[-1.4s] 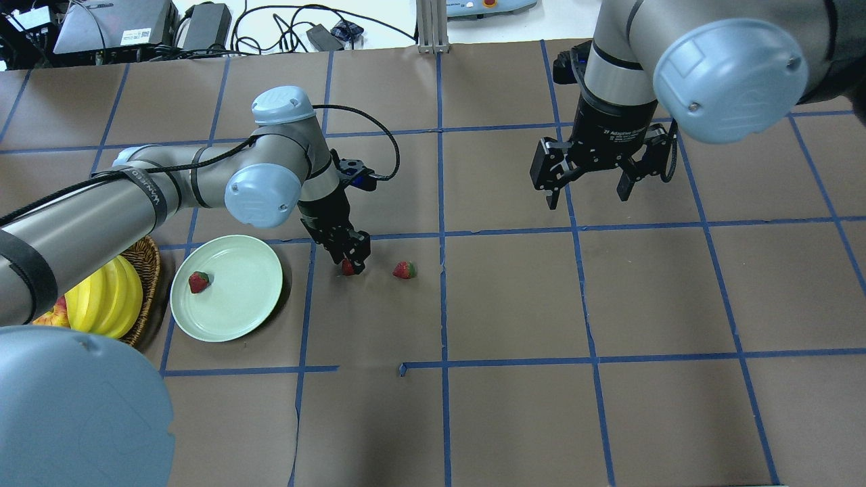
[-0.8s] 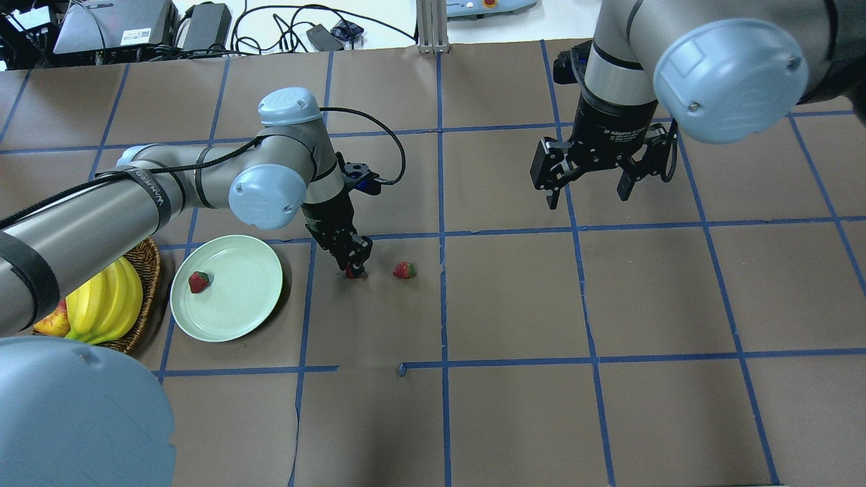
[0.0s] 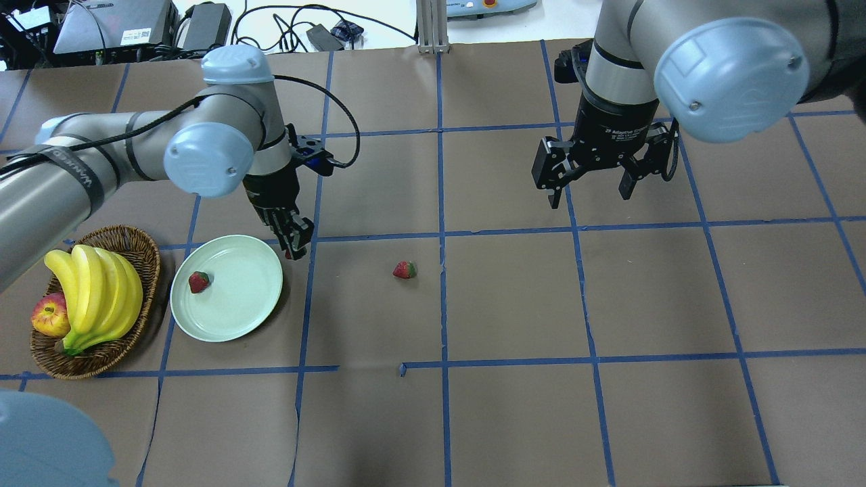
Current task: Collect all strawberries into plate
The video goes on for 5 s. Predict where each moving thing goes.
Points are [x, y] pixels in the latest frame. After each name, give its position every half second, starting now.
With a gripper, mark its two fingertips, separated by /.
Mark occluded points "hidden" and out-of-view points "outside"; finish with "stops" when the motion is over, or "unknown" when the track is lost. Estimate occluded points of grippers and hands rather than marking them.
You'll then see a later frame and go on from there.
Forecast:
red strawberry: [292, 250] [247, 271] [205, 292] [198, 308] stops
red strawberry: [405, 271] [405, 271] [405, 271] [405, 271] [405, 271] [405, 271] [405, 271] [405, 271] [406, 272] [407, 269] [375, 256]
robot's left gripper: [288, 248]/[298, 256] [207, 268]/[215, 277] [204, 270]/[221, 287] [244, 234]/[278, 251] [306, 232]/[347, 246] [366, 240]/[401, 259] [380, 261]/[408, 283] [385, 269]/[411, 288] [390, 270]/[411, 286] [397, 273]/[402, 278] [375, 256]/[380, 261]

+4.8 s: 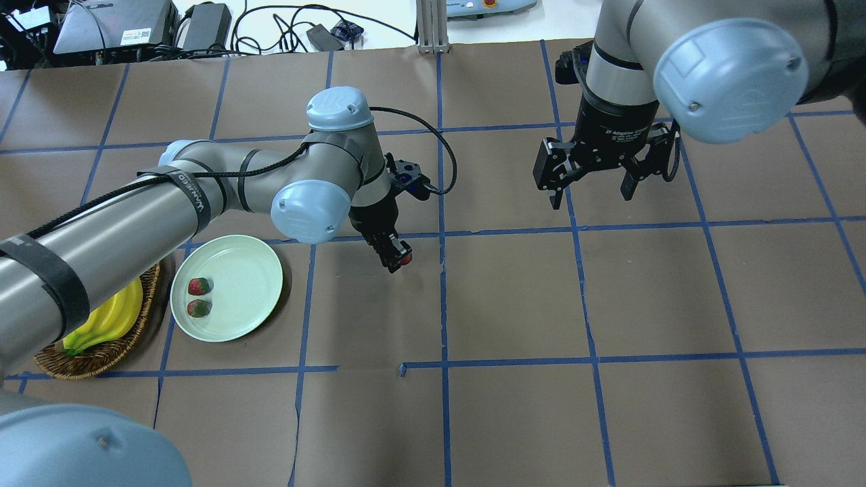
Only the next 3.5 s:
red strawberry: [402, 258] [319, 251] [243, 245] [253, 254] stops
robot's left gripper: [389, 263]/[394, 268] [327, 246]/[331, 250] [225, 252]/[228, 256] [203, 267]/[214, 279] [186, 227]/[225, 250] [206, 200]/[260, 209] [229, 199]/[292, 197] [216, 207]/[285, 201]
robot's right gripper: [557, 204]/[622, 196] [563, 203]/[629, 194] [567, 204]/[632, 194] [567, 204]/[632, 194] [564, 199]/[630, 190] [561, 188]/[628, 180] [558, 182]/[624, 176] [556, 181]/[622, 175]

